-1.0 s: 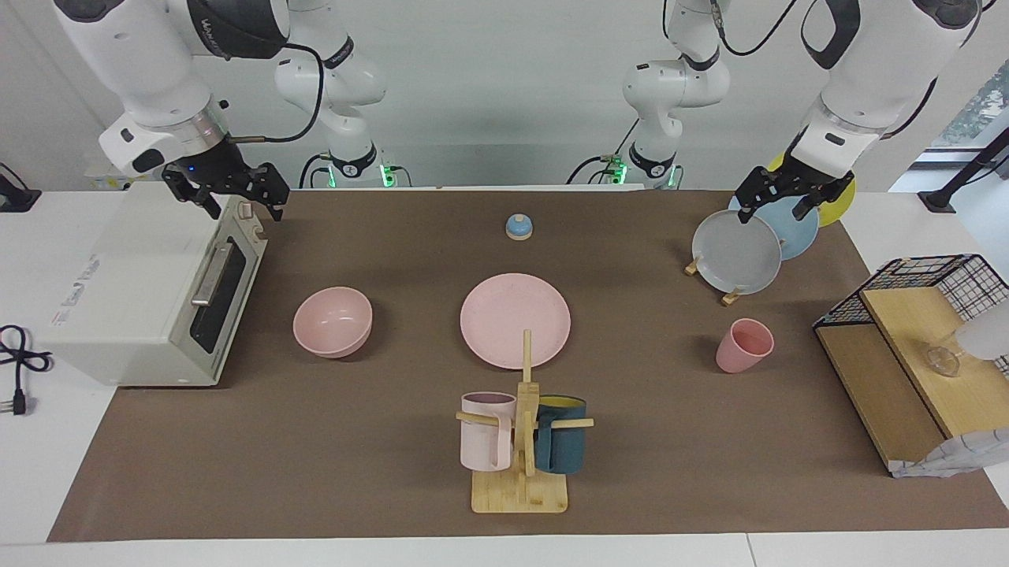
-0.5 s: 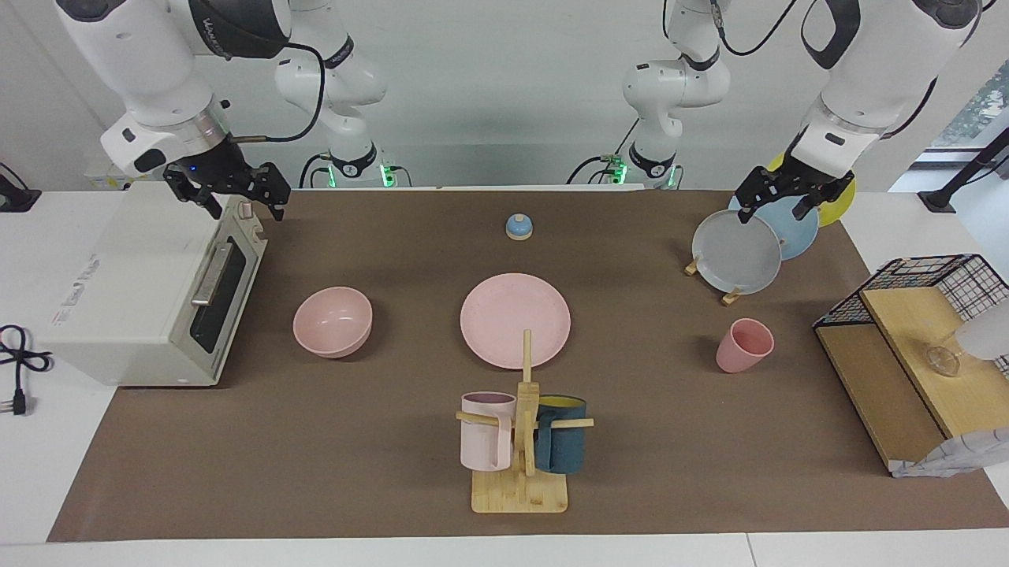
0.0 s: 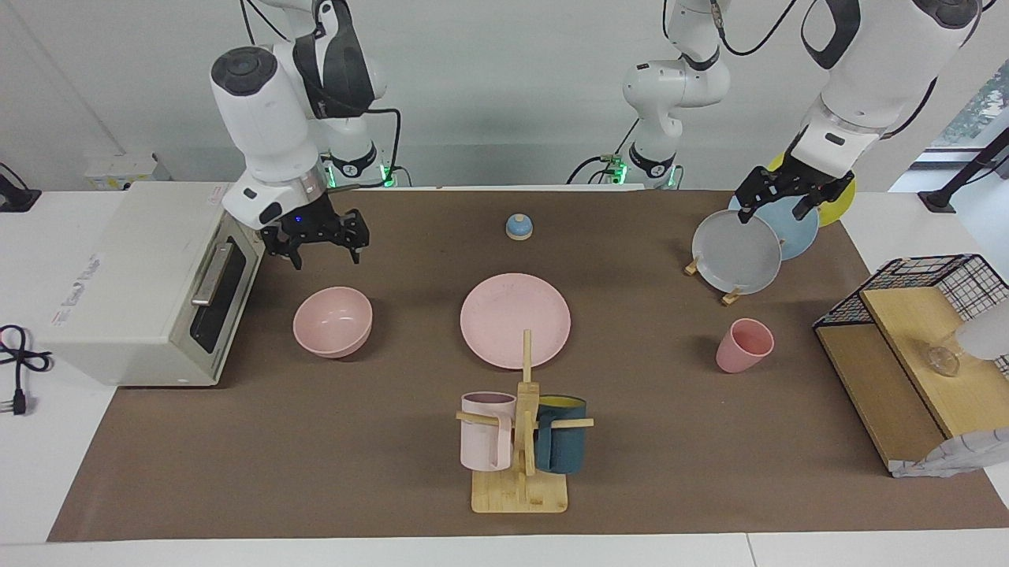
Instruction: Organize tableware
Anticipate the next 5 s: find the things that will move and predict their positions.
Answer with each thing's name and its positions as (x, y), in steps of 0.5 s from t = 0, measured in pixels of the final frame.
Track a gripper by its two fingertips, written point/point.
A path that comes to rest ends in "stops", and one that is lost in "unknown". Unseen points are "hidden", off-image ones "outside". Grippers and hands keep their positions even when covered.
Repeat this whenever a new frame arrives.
pink bowl: (333, 321) (333, 321) (334, 321) (343, 319) (432, 277) (492, 294) (510, 303) stops
pink cup: (744, 345) (744, 345) (744, 345) (744, 345) (744, 345) (744, 345) (744, 345) (744, 344) (741, 342) (747, 322) (645, 277)
robot's left gripper: (745, 219)/(796, 216) (745, 219)/(796, 216) (743, 219)/(794, 216) (743, 219)/(794, 216) (738, 251)/(787, 247) (715, 324)/(758, 319) (712, 335)/(755, 331) (709, 344)/(751, 339) (719, 346)/(727, 345) (731, 329)/(734, 329) (629, 273)/(631, 272)
robot's right gripper: (301, 266)/(354, 261) (348, 316)/(393, 312) (362, 321)/(389, 318) (378, 316)/(381, 315) (478, 276)/(481, 276) (548, 296)/(550, 296) (542, 307)/(544, 307) (545, 308)/(553, 308) (534, 299)/(552, 300) (439, 262)/(476, 263) (277, 210)/(336, 208)

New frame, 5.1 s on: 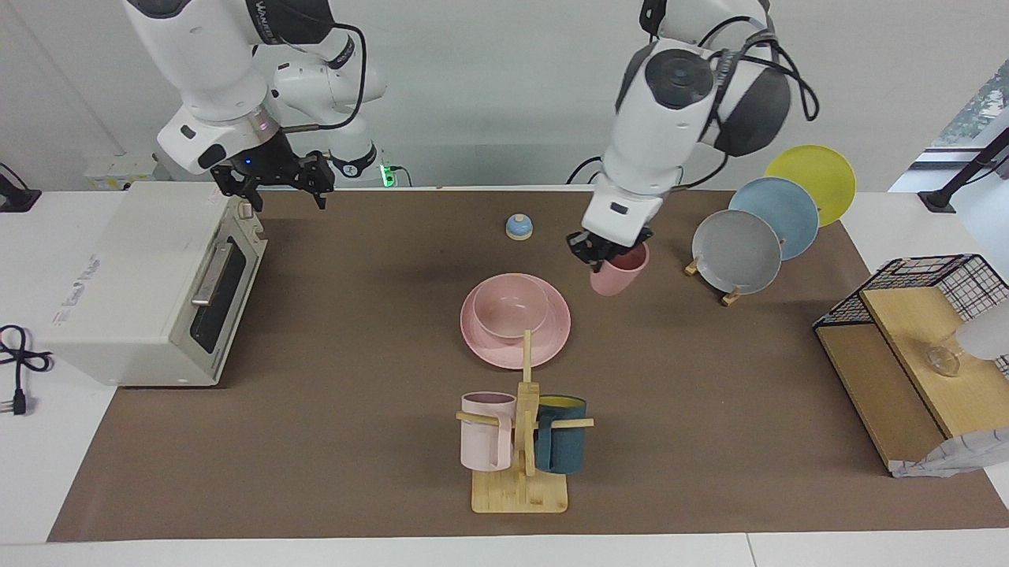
pink cup: (620, 268) (534, 281) (520, 294) (518, 300) (515, 302) stops
robot's left gripper: (596, 269)/(599, 269) (505, 284)/(507, 283) (498, 299)/(500, 298) (499, 309)/(501, 308) (494, 311)/(496, 310) (490, 310)/(496, 309) (480, 305)/(521, 297) (588, 255)/(637, 245) (735, 212)/(786, 206) (745, 222)/(795, 216) (747, 204)/(797, 197)
robot's right gripper: (264, 207)/(323, 205) (249, 216)/(306, 214) (240, 222)/(297, 219) (241, 220)/(298, 217) (232, 218)/(290, 214) (223, 209)/(281, 206) stops

